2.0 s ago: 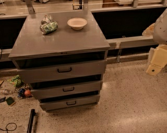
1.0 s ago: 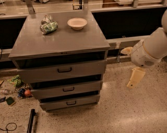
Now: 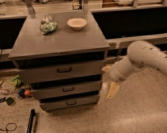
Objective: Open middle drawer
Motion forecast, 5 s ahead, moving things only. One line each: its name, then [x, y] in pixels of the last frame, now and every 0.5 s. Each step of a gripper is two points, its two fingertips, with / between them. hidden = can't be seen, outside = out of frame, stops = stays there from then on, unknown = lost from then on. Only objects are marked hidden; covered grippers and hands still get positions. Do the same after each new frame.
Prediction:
gray drawer with black handle: [66, 86] [66, 86] [66, 86] [66, 86] [66, 86] [66, 86] [66, 86] [66, 86] [67, 87] [67, 89] [67, 90]
robot gripper: [102, 69]/[108, 98] [92, 79]/[98, 106] [88, 81]/[94, 107] [87, 82]/[93, 106] [85, 81]/[91, 104] [85, 79]/[90, 101] [85, 78]/[91, 99] [85, 81]/[88, 96] [85, 83]/[86, 91] [85, 87]/[86, 92] [85, 88]/[86, 94]

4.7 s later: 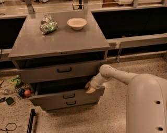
gray drawer with black handle: [67, 90] [67, 91] [67, 91] [67, 92] [67, 94] [68, 95] [68, 95] [68, 95] [68, 96] [68, 97] [68, 98]
robot gripper: [85, 88]/[86, 92] [85, 89]/[86, 96] [84, 90]/[85, 99] [84, 90]/[85, 107] [85, 93]/[85, 116] [85, 93]/[86, 115] [84, 88]/[86, 105] [85, 89]/[85, 93] [83, 93]/[84, 94] [81, 96]/[81, 98] [80, 98]/[81, 99]

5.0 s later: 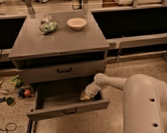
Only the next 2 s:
gray drawer with black handle: [68, 98] [68, 100] [68, 102] stops
robot gripper: [80, 98]/[81, 99] [80, 102]/[80, 104] [81, 103]/[82, 105] [83, 101]/[84, 103] [87, 95]/[88, 97]

